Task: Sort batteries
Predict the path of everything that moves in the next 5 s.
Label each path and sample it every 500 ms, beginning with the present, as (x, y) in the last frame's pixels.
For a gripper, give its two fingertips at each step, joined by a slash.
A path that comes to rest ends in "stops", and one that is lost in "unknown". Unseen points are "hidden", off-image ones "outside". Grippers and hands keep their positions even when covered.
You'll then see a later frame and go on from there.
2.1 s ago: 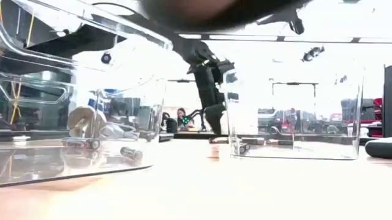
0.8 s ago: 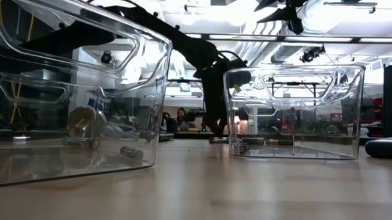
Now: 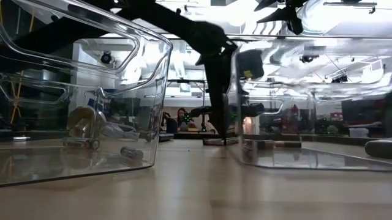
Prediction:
silver Energizer battery: (214, 142) (207, 144) (199, 145) (194, 146) stops
black and copper battery: (229, 141) (214, 144) (197, 145) (192, 145) (188, 146) (202, 130) (225, 103) (249, 76) (252, 146) stops
robot's left gripper: (230, 145)/(230, 145) (213, 105)/(213, 105) (169, 76)/(169, 76) (176, 93)/(175, 92) (190, 138)/(179, 142) (186, 152)/(184, 153) (191, 117)/(191, 117) (237, 77)/(236, 78) (205, 80)/(200, 78) (171, 61)/(174, 52) (161, 39)/(165, 31)
robot's right gripper: (253, 22)/(257, 31) (254, 22)/(257, 31) (256, 50)/(261, 57) (224, 46)/(227, 56) (240, 22)/(242, 32) (242, 26)/(245, 36) (256, 5)/(258, 15) (259, 8)/(261, 18) (258, 13)/(260, 22) (268, 104)/(275, 107) (260, 144)/(270, 145)

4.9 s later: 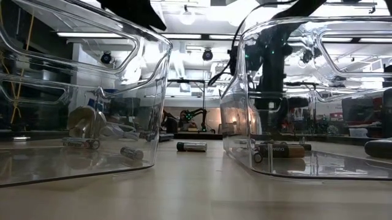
black and copper battery: (269, 142) (269, 142) (269, 142) (263, 79) (301, 122) (320, 151) stops
black and copper battery: (251, 141) (251, 141) (251, 141) (251, 141) (251, 141) (251, 141) (251, 141) (251, 131) (252, 80) (264, 51) (297, 89)
robot's left gripper: (161, 38)/(166, 29) (154, 47)/(157, 41) (152, 33)/(155, 26) (139, 13)/(143, 4) (143, 10)/outside (159, 12)/outside (162, 26)/(168, 14) (153, 33)/(158, 25) (136, 19)/(141, 12) (137, 24)/(143, 16) (145, 26)/(152, 14)
robot's right gripper: (264, 141)/(274, 142) (265, 148)/(276, 148) (268, 159)/(275, 159) (263, 96)/(264, 96) (297, 68)/(303, 74) (264, 74)/(279, 81) (249, 136)/(265, 138) (259, 160)/(271, 160) (269, 120)/(270, 120) (247, 44)/(247, 45) (280, 54)/(286, 72)

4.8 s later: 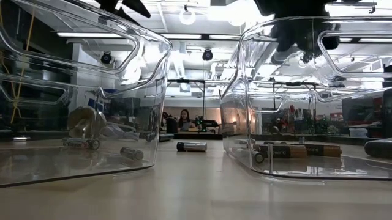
black and copper battery: (252, 146) (245, 152) stops
black and copper battery: (282, 54) (318, 141) (325, 159) stops
silver Energizer battery: (293, 143) (293, 143) (293, 143) (293, 143) (268, 100) (169, 44) (108, 49) (99, 91) (90, 132) (89, 148) (95, 148)
silver Energizer battery: (244, 141) (244, 141) (244, 141) (244, 141) (244, 141) (244, 141) (244, 141) (244, 141) (244, 141) (224, 124) (191, 95)
robot's left gripper: (142, 27)/(149, 17) (150, 22)/(157, 9) (160, 33)/(168, 21) (163, 40)/(172, 29) (146, 14)/(154, 3) (143, 13)/(151, 3) (144, 14)/(152, 2) (143, 13)/(151, 2) (142, 12)/(150, 1) (142, 12)/(150, 1) (136, 18)/(145, 10)
robot's right gripper: (275, 51)/(279, 59) (267, 81)/(281, 86) (271, 143)/(287, 146) (291, 161)/(295, 161) (287, 125)/(288, 125) (177, 59)/(177, 59) (105, 38)/(106, 44) (144, 45)/(149, 67) (237, 118)/(246, 120) (235, 150)/(245, 151) (247, 145)/(248, 145)

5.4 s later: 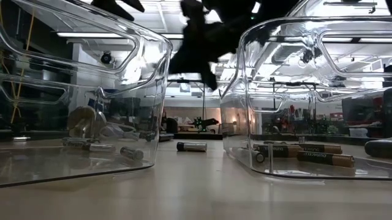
clear plastic bin: (78, 98) (78, 98) (78, 98) (78, 98) (78, 98) (78, 98) (78, 98) (78, 98) (78, 98) (78, 98) (70, 99)
clear plastic bin: (314, 99) (314, 99) (314, 99) (321, 101) (326, 102) stops
silver Energizer battery: (192, 147) (192, 147) (192, 147) (192, 147) (192, 147) (175, 124) (147, 86) (95, 57) (81, 156) (77, 163) (64, 158)
black and copper battery: (244, 153) (244, 153) (244, 153) (257, 153) (265, 154) stops
black and copper battery: (320, 149) (320, 149) (320, 149) (335, 150) (346, 150) (349, 150) (354, 149) stops
silver Energizer battery: (164, 72) (98, 59) (69, 150) (69, 150) (69, 150) (69, 150) (69, 150) (68, 149) (61, 147) (54, 145) (53, 145)
robot's left gripper: (135, 19)/(144, 11) (135, 21)/(145, 12) (135, 21)/(145, 12) (135, 20)/(145, 12) (135, 20)/(145, 12) (135, 20)/(145, 12) outside outside outside (83, 10)/(83, 10) (50, 112)/(50, 112)
robot's right gripper: (170, 80)/(170, 81) (93, 58)/(98, 68) (165, 112)/(174, 118) (208, 136)/(214, 138) (191, 129)/(199, 134) (191, 170)/(199, 167) (171, 121)/(172, 122) (87, 35)/(88, 38) (113, 27)/(125, 59) (212, 43)/(212, 43) (240, 36)/(240, 36)

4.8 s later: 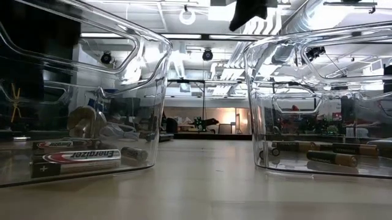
clear plastic bin: (78, 98) (56, 101) (64, 104) (71, 108) stops
clear plastic bin: (326, 102) (326, 102) (326, 102) (326, 102) (317, 106) (278, 112) (268, 114) stops
silver Energizer battery: (77, 163) (44, 150) (69, 146) (93, 141) (105, 140) (108, 140) (110, 140) stops
black and copper battery: (264, 154) (264, 154) (264, 154) (264, 154) (254, 152) (227, 148) (221, 147) stops
black and copper battery: (355, 149) (355, 149) (355, 149) (355, 149) (334, 147) (292, 144) (283, 143) stops
black and copper battery: (332, 158) (332, 158) (332, 158) (332, 158) (306, 154) (268, 149) (260, 148) stops
silver Energizer battery: (54, 145) (52, 144) (76, 144) (100, 143) (107, 144) stops
robot's left gripper: (41, 89)/(41, 89) (92, 117)/(92, 117) (142, 106)/(142, 106) (151, 81)/(151, 81) (138, 19)/(138, 19) outside outside (125, 21)/(125, 21) (121, 41)/(121, 41) (121, 40)/(121, 40) (109, 55)/(109, 55)
robot's right gripper: (229, 39)/(229, 39) (254, 30)/(254, 30) (270, 25)/(270, 25) (295, 57)/(295, 57) (255, 129)/(255, 129) (227, 119)/(227, 119) (222, 78)/(222, 78) (257, 14)/(257, 14) (274, 22)/(274, 22) (267, 60)/(267, 60) (279, 102)/(279, 102)

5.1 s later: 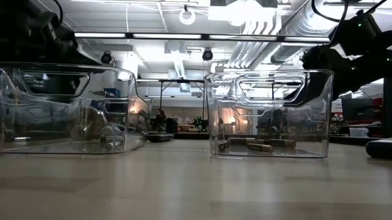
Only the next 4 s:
robot's left gripper: (105, 69)/(105, 69) (102, 53)/(102, 53) (101, 52)/(101, 52) (98, 49)/(98, 49) stops
robot's right gripper: (282, 111)/(282, 111) (289, 101)/(289, 101) (306, 38)/(306, 38) (305, 48)/(305, 48) (304, 59)/(304, 59) (305, 67)/(305, 67) stops

